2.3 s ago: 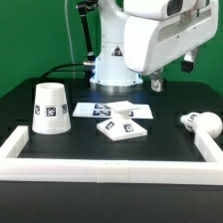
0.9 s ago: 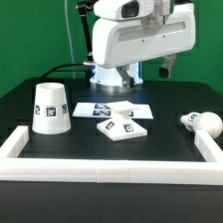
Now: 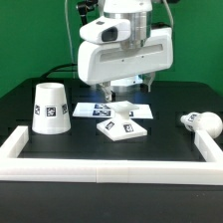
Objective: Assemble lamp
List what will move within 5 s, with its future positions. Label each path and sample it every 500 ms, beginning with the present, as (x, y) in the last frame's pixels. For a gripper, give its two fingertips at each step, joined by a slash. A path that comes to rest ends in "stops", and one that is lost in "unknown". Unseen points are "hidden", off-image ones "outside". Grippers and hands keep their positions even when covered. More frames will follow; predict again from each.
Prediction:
white square lamp base: (122, 123) (122, 123) (122, 123) (122, 123) (122, 123) (123, 124) (128, 128) (137, 134) (146, 137) (161, 142) (179, 150)
gripper: (115, 100)/(144, 93) (114, 101)/(142, 94) (112, 104)/(138, 99) (110, 109)/(137, 104) (109, 114)/(136, 108) (113, 113)/(133, 109) (116, 114)/(136, 110) (130, 124)/(152, 120) (131, 126)/(155, 122) (146, 129)/(174, 127) (170, 140)/(200, 137)

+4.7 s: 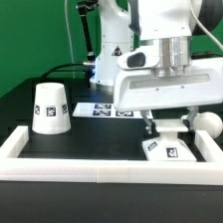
white square lamp base: (169, 146) (186, 153) stops
gripper: (158, 134)/(186, 131) (173, 141)/(203, 138) (174, 142)/(204, 139) (169, 137)/(209, 133) (173, 111)/(210, 107) (185, 108)/(218, 104) (198, 109)/outside (201, 112)/outside (200, 113)/outside (195, 114)/(221, 107) (191, 112)/(219, 108)

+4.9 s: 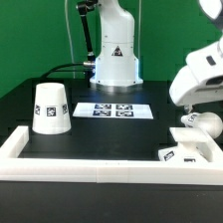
white light bulb: (204, 124) (204, 124) (204, 124) (204, 124) (204, 124) (203, 124) (192, 102) (189, 96) (188, 96) (187, 96) (183, 89)
gripper: (192, 111)/(220, 107) (191, 115)/(220, 111) (190, 121)/(219, 118) (191, 125)/(219, 122) (192, 132)/(220, 129) (194, 132)/(218, 129) (183, 111)/(208, 107) (173, 101)/(199, 97) (173, 101)/(199, 97) (173, 101)/(199, 97) (172, 96)/(200, 92)

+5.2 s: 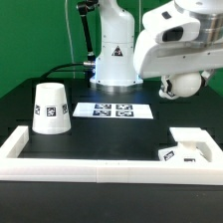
white light bulb: (182, 85) (187, 82) (191, 85) (190, 86) (191, 82) (193, 84) (195, 88) (191, 93) (196, 96) (200, 100) (198, 104)
gripper: (169, 88)/(197, 84) (175, 90)/(204, 86) (176, 89)/(207, 86) (180, 86)/(211, 84) (177, 79)/(209, 77) (185, 81)/(219, 78) (176, 86)/(210, 84) (176, 91)/(209, 89) (181, 92)/(214, 90) (188, 96)/(221, 93) (186, 102)/(218, 99)

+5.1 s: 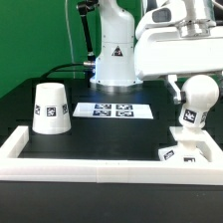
white light bulb: (197, 105) (192, 106) (189, 107) (187, 107) (187, 107) (187, 107) stops
gripper: (184, 102)/(217, 99) (179, 101)/(214, 99) (177, 101)/(216, 99) (175, 86)/(214, 85) (172, 91)/(210, 89) (172, 95)/(209, 90) (172, 101)/(209, 95) (172, 103)/(203, 98) (172, 102)/(207, 99) (178, 99)/(211, 100) (184, 99)/(210, 102)

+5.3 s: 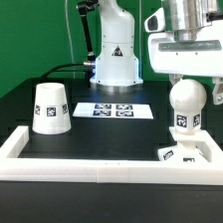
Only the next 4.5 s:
white square lamp base: (186, 153) (186, 153) (186, 153) (186, 153) (186, 153) (186, 153) (182, 153) (172, 151) (168, 149) (168, 149)
white light bulb: (188, 109) (191, 109) (192, 110) (192, 110) (192, 110) (192, 110) (186, 110) (174, 108) (170, 106) (171, 107)
gripper: (186, 99)/(212, 102) (179, 100)/(218, 101) (177, 102)/(219, 99) (179, 105)/(213, 100) (190, 107)/(208, 101) (200, 108)/(204, 101) (194, 108)/(198, 103) (188, 107)/(195, 104) (192, 106)/(192, 106) (194, 101)/(196, 99)

